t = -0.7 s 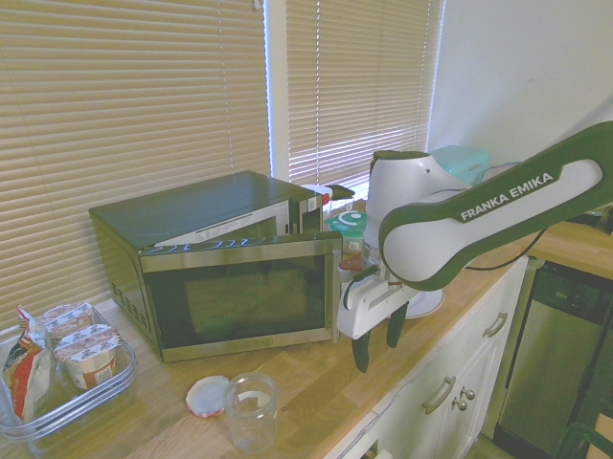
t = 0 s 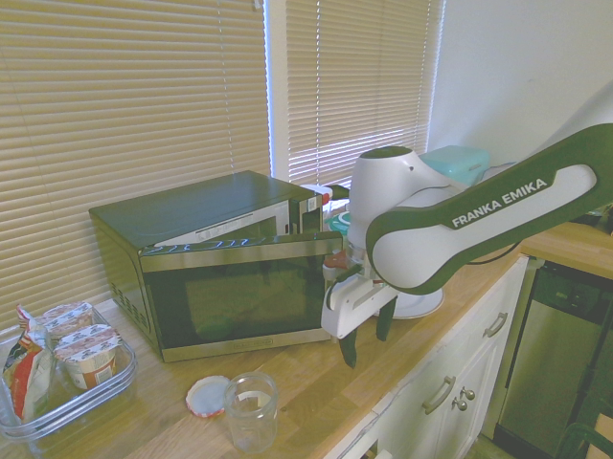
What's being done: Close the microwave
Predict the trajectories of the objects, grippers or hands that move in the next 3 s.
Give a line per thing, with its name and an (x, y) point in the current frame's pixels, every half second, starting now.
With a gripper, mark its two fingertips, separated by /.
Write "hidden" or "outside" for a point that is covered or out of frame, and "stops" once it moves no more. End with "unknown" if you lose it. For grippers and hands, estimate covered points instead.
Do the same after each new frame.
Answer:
black and steel microwave door: (243, 296) (243, 296) (242, 294) (239, 286) (235, 281) (231, 279) (227, 277)
robot gripper: (351, 367)/(381, 340) (322, 355)/(354, 327) (297, 336)/(330, 309) (280, 307)/(312, 283) (268, 287)/(301, 266) (266, 284)/(298, 263) (263, 281)/(296, 259)

